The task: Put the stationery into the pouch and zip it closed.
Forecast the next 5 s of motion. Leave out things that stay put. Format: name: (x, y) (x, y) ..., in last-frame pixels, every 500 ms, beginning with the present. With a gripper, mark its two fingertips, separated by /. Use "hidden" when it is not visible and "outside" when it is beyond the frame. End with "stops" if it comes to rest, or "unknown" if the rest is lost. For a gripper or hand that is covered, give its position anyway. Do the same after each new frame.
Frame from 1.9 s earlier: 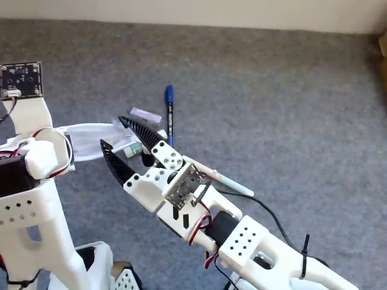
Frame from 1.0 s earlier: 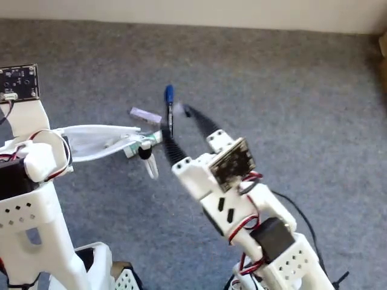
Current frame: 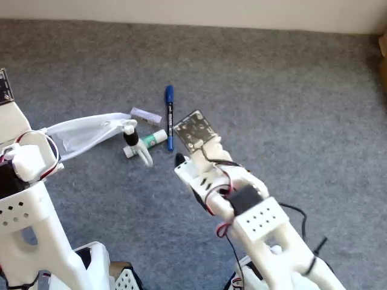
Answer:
pastel pen: hidden hidden hidden (217, 177) (213, 186) (212, 195) (214, 202) (207, 195) (194, 175) (184, 151) (162, 142)
right gripper: (178, 154)/(197, 141) (182, 160)/(199, 147) (185, 166)/(201, 153) (188, 171)/(202, 158) (188, 172)/(198, 164) (190, 176)/(197, 170) (192, 182)/(200, 176) (186, 169)/(195, 163) (178, 149)/(189, 144) (177, 127)/(192, 123) (163, 123)/(181, 117)

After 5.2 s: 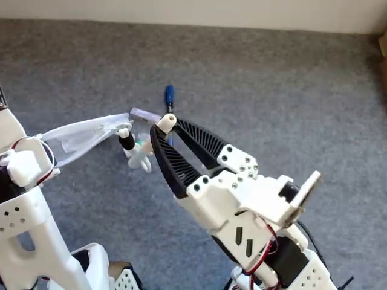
translucent white zipper pouch: (79, 140) (79, 140) (79, 140) (80, 141) (82, 144) (84, 144) (84, 141) (83, 140) (84, 140) (83, 144) (73, 145)
pastel pen: (151, 143) (140, 137) (109, 123) (90, 128) (70, 153) (69, 156) (68, 141) (68, 141) (68, 142) (67, 148) (57, 149)
left gripper: (33, 155)/(39, 153) (33, 155)/(39, 153) (33, 155)/(39, 153) (33, 155)/(39, 153) (33, 156)/(39, 153) (36, 155)/(42, 153) (38, 155)/(44, 152) (38, 155)/(44, 152) (39, 156)/(45, 154) (42, 162)/(48, 159) (34, 164)/(41, 162)
right gripper: (154, 126)/(172, 118) (148, 126)/(166, 116) (112, 109)/(130, 99) (89, 116)/(103, 108) (69, 159)/(76, 149) (74, 167)/(82, 152) (76, 167)/(93, 139) (94, 164)/(113, 136) (123, 136)/(144, 116) (136, 120)/(160, 108) (142, 116)/(166, 110)

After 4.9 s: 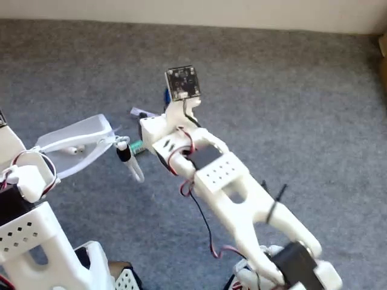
blue marker: (170, 118) hidden (170, 118) (170, 118) (174, 119) (178, 129) hidden hidden hidden (190, 145) (190, 147)
small lilac case: (146, 116) (146, 116) (146, 116) (144, 111) (152, 107) (157, 105) stops
right gripper: (141, 114)/(166, 108) (145, 123)/(169, 117) (153, 123)/(176, 117) (157, 118)/(178, 113) (166, 112)/(180, 108) (172, 119)/(182, 115) (179, 142)/(189, 137) (177, 151)/(190, 144) (171, 138)/(187, 131) (180, 132)/(187, 129) (180, 134)/(187, 130)

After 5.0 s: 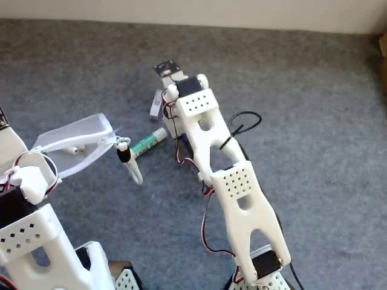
translucent white zipper pouch: (73, 145) (73, 145) (73, 145) (73, 145) (73, 145) (73, 144) (73, 144) (73, 144) (76, 142) (81, 141) (85, 141)
pastel pen: (57, 149) (57, 149) (57, 149) (57, 149) (57, 149) (57, 149) (57, 149) (57, 149) (60, 147) (66, 144) (71, 145)
blue marker: (190, 147) (193, 148) (196, 149) (198, 151) (190, 156) (183, 161) (170, 167) (138, 174) (123, 173) (119, 166) (117, 156)
left gripper: (36, 165)/(42, 163) (36, 165)/(42, 163) (36, 165)/(42, 163) (36, 165)/(42, 163) (36, 165)/(42, 163) (36, 165)/(42, 163) (36, 165)/(42, 163) (36, 165)/(42, 163) (40, 163)/(46, 160) (46, 160)/(52, 158) (50, 159)/(56, 157)
right gripper: (180, 134)/(187, 130) (181, 132)/(189, 128) (183, 130)/(191, 127) (182, 130)/(190, 126) (172, 134)/(181, 129) (161, 138)/(171, 132) (147, 143)/(159, 136) (124, 153)/(138, 146) (119, 161)/(135, 151) (120, 161)/(137, 148) (117, 150)/(134, 139)

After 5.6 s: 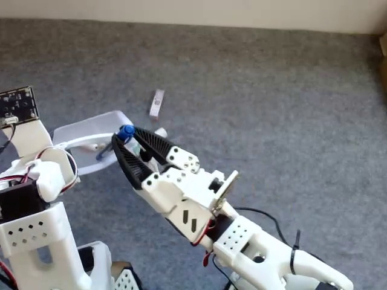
translucent white zipper pouch: (91, 141) (93, 141) (92, 141) (91, 142) (88, 143) (79, 144) (70, 143) stops
pastel pen: (77, 145) (78, 145) (78, 145) (77, 145) (74, 148) (67, 149) (59, 149) stops
blue marker: (114, 144) (95, 154) (88, 150) (69, 145) (65, 148) (58, 150) (50, 150) stops
left gripper: (55, 158)/(61, 156) (55, 158)/(61, 156) (55, 158)/(61, 156) (54, 159)/(60, 157) (49, 161)/(55, 159) (41, 163)/(47, 161) (34, 166)/(40, 163) stops
right gripper: (114, 135)/(130, 127) (98, 151)/(109, 140) (99, 159)/(113, 140) (99, 156)/(115, 137) (111, 150)/(126, 131) (131, 134)/(148, 118) (138, 113)/(156, 104) (139, 109)/(156, 105) (140, 113)/(157, 111) (140, 117)/(158, 113) (149, 112)/(167, 109)

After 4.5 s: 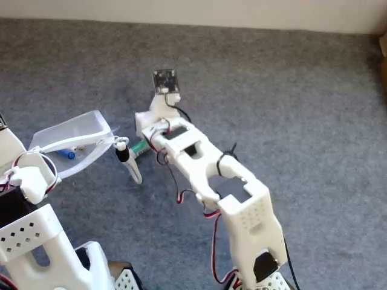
small lilac case: hidden hidden hidden hidden hidden hidden hidden (169, 105) (172, 102) (178, 118) (190, 139)
right gripper: (140, 117)/(158, 113) (149, 112)/(167, 109) (148, 98)/(167, 95) (150, 101)/(168, 98) (153, 107)/(169, 105) (155, 106)/(168, 104) (158, 106)/(167, 104) (164, 105)/(172, 103) (167, 101)/(177, 100) (173, 117)/(183, 115) (184, 138)/(194, 135)

